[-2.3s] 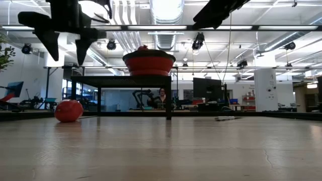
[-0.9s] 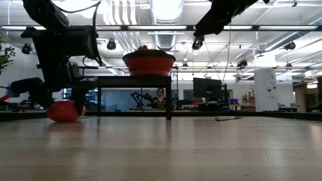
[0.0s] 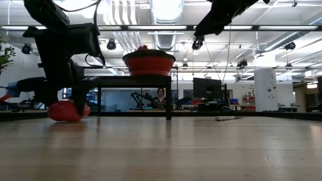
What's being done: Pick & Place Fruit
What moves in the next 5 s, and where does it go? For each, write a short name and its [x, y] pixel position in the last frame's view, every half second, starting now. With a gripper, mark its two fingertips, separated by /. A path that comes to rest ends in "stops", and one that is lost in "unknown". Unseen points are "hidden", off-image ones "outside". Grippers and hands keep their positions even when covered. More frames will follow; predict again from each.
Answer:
red toy sweet potato: [69, 111] [81, 101] [105, 63] [128, 24] [144, 1] [149, 1] [153, 1] [153, 1] [157, 2] [164, 11] [162, 27]
robot's left gripper: [65, 115]/[86, 112] [79, 105]/[97, 101] [120, 61]/[131, 46] [143, 15]/outside outside outside outside outside outside [137, 9]/[145, 2] [129, 0]/outside
robot's right gripper: [196, 30]/[195, 35] [196, 30]/[194, 36] [195, 28]/[194, 35] [189, 2]/[186, 14] outside outside outside outside outside outside/[164, 3] [157, 23]/[161, 29]

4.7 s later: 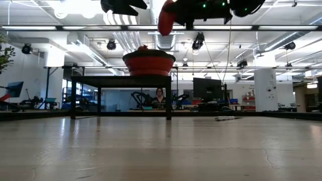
red toy sweet potato: [167, 17] [159, 33] [155, 44] [157, 46] [160, 44] [163, 44] [163, 46] [161, 49] stops
robot's left gripper: [134, 7]/outside outside stops
robot's right gripper: [163, 8]/[165, 16] [152, 33]/[157, 38] [151, 43]/[155, 46] [152, 45]/[156, 48] [154, 40]/[157, 45] [156, 42]/[159, 46] [156, 43]/[159, 47] [156, 43]/[159, 47] [158, 33]/[159, 37] [197, 45]/[198, 47] [199, 75]/[203, 77]

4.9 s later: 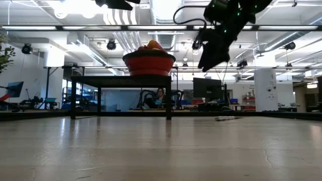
white-handled knife: [228, 118] [228, 118] [232, 118] [238, 119] [240, 119] [240, 119] [239, 119] [237, 117] [240, 107] [236, 84] [225, 50]
robot's left gripper: [127, 1]/outside [127, 2]/outside [127, 3]/outside [127, 3]/outside [127, 3]/outside [127, 4]/outside [126, 6]/[132, 0] [124, 6]/outside [123, 6]/outside [123, 7]/outside [126, 6]/outside
robot's right gripper: [199, 68]/[203, 71] [209, 98]/[214, 98] [221, 116]/[225, 114] [244, 110]/[247, 109] [227, 91]/[235, 92] [230, 108]/[243, 108] [234, 122]/[244, 121] [242, 121]/[243, 121] [250, 109]/[252, 109] [244, 84]/[245, 84] [224, 52]/[225, 53]

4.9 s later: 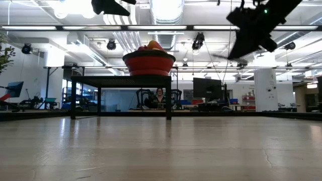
white-handled knife: [230, 59] [203, 13] hidden hidden hidden hidden hidden hidden [121, 4] [111, 24] [101, 44]
robot's left gripper: [125, 7]/outside outside outside outside outside outside outside outside outside [104, 9]/[106, 8] [93, 38]/[95, 37]
robot's right gripper: [230, 60]/[231, 60] [204, 17]/[204, 18] outside outside outside outside outside outside [198, 10]/[204, 16] [210, 22]/[217, 25] [212, 29]/[217, 32]

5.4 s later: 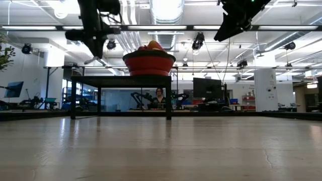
white-handled knife: [94, 59] [98, 71] [100, 75] [100, 75] hidden hidden hidden hidden hidden hidden hidden
robot's left gripper: [97, 55]/[99, 54] [100, 70]/[102, 70] [100, 76]/[103, 75] [100, 72]/[106, 71] [97, 52]/[105, 49] [106, 28]/[111, 22] [106, 16]/[106, 14] [93, 22]/[93, 22] [89, 30]/[89, 30] [87, 37]/[87, 37] [80, 35]/[80, 35]
robot's right gripper: [215, 39]/[218, 41] [215, 40]/[219, 41] [215, 40]/[219, 41] [215, 40]/[219, 41] [214, 39]/[217, 41] [204, 29]/[204, 31] [200, 34]/[200, 34] [209, 43]/[209, 43] [214, 41]/[214, 41] [222, 49]/[222, 49] [237, 50]/[237, 50]

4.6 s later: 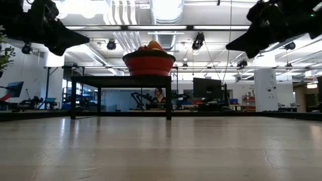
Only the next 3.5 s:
robot's left gripper: [87, 39]/[87, 39] [77, 35]/[77, 35] [74, 41]/[74, 41] [75, 46]/[75, 46] stops
robot's right gripper: [225, 48]/[225, 48] [238, 51]/[238, 51] [241, 58]/[241, 58] [244, 68]/[244, 69] [247, 64]/[247, 64] [247, 57]/[247, 57] stops

